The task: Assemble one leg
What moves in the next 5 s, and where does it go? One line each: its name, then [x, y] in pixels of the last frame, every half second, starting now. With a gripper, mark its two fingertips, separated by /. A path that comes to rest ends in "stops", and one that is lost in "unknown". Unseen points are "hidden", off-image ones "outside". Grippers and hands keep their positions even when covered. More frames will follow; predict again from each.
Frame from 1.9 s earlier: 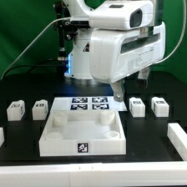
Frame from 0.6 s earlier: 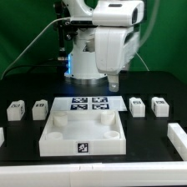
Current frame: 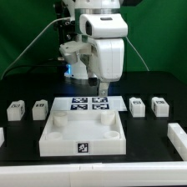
white square tabletop: [83, 133] [83, 133] [83, 133] [84, 134] [86, 135] [88, 136] [97, 138] [135, 144] [141, 146] stops
gripper: [101, 95]/[93, 86] [85, 108]/[81, 97] [87, 125]/[84, 111] [86, 122]/[84, 115] [85, 119]/[84, 118] [85, 119]/[84, 118] [92, 121]/[92, 120] [128, 128]/[127, 127] [131, 129]/[131, 128] [132, 136]/[128, 122] [132, 138]/[128, 121]

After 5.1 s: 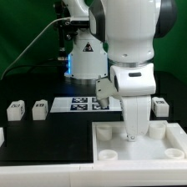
gripper: [132, 138]/[128, 121] [132, 132]/[129, 116] [152, 107]/[162, 95] [152, 105]/[175, 98] [154, 107]/[179, 102] [155, 101]/[179, 96] [155, 101]/[180, 96] [155, 101]/[179, 97] [153, 103]/[177, 99] [153, 106]/[176, 102] [160, 105]/[170, 103]

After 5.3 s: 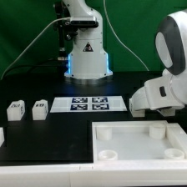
white table leg with tags: [165, 106] [165, 106] [165, 88] [155, 77] [145, 71] [153, 76] [162, 79] [166, 87] [167, 98] [169, 108] [171, 119]
gripper: [160, 105]/[170, 103] [159, 105]/[170, 103] [161, 88]/[172, 85] [140, 68]/[152, 65] [135, 69]/[148, 67] [142, 75]/[156, 73] [158, 78]/[173, 75] [157, 81]/[172, 79] [170, 101]/[185, 98] [173, 115]/outside [163, 122]/[179, 118]

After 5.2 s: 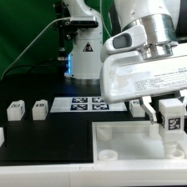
white table leg with tags: [171, 123] [172, 127] [174, 131] [174, 134] stops
gripper: [161, 122]/[178, 119] [165, 129]/[181, 125] [165, 133]/[181, 130] [162, 135]/[183, 131] [155, 136]/outside [155, 136]/outside [156, 107]/outside [160, 105]/outside [155, 116]/outside [164, 121]/outside [158, 132]/outside

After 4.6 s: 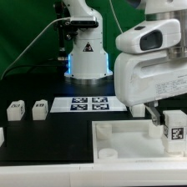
gripper: [164, 124]/outside [157, 133]/outside [165, 130]/[181, 126] [166, 131]/[181, 127] [165, 131]/[183, 130] [169, 129]/[183, 132] [175, 130]/[180, 135] [170, 127]/outside [162, 126]/outside [159, 131]/outside [167, 129]/outside

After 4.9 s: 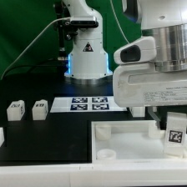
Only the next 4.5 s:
gripper: [167, 129]/outside [171, 128]/[185, 132] [174, 128]/[183, 132] [163, 128]/outside [157, 132]/outside [161, 135]/outside [167, 133]/[185, 133] [171, 132]/[182, 136] [175, 132]/[183, 136] [166, 129]/outside

